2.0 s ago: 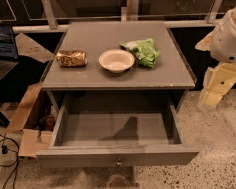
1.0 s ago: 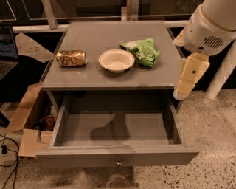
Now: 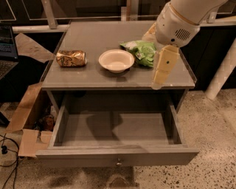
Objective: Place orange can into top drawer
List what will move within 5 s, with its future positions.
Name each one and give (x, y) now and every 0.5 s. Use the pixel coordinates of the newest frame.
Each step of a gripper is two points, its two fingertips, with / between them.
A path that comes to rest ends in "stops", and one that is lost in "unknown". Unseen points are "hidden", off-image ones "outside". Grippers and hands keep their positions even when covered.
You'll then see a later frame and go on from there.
robot gripper: (156, 87)/(143, 39) (153, 83)/(132, 36) (148, 82)/(133, 35) (142, 78)/(134, 31) (135, 66)/(132, 23) (127, 59)/(126, 20) (120, 58)/(121, 22) (117, 59)/(118, 24) (107, 62)/(106, 27) (96, 64)/(94, 29) (88, 64)/(86, 30)

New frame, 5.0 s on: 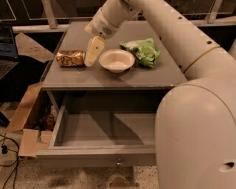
robot gripper: (88, 64)/(86, 30) (86, 67)/(83, 34) (88, 69)/(84, 39) (88, 70)/(84, 41) (86, 68)/(84, 41) (83, 66)/(84, 40) (81, 68)/(83, 42) (80, 70)/(82, 44) (80, 70)/(82, 44) (75, 71)/(76, 45) (72, 72)/(72, 47)

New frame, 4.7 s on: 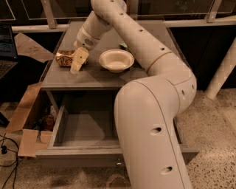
orange can: (72, 59) (72, 59) (71, 59) (70, 60) (70, 59) (70, 60) (73, 59) (79, 56) (86, 58) (91, 62) (90, 66)
robot gripper: (74, 72)/(74, 45) (71, 72)/(71, 48) (69, 71)/(70, 51) (69, 68)/(69, 52) (69, 67)/(69, 52) (69, 67)/(69, 52) (72, 66)/(71, 51) (79, 64)/(77, 48) (84, 66)/(84, 50) (88, 71)/(90, 53) (87, 75)/(90, 56)

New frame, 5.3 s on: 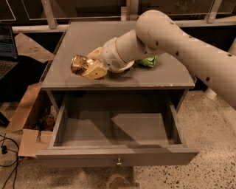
orange can: (88, 68) (93, 73) (98, 82) (105, 89) (110, 97) (108, 99) (109, 105) (114, 113) (119, 120) (121, 123) (121, 123)
robot gripper: (85, 76)/(87, 57) (90, 82)/(93, 63) (94, 90)/(98, 71) (100, 98)/(105, 79) (105, 106)/(112, 87) (104, 107)/(109, 88) (105, 113)/(110, 95) (110, 121)/(115, 104) (114, 127)/(120, 111) (116, 130)/(122, 114) (117, 130)/(122, 114)

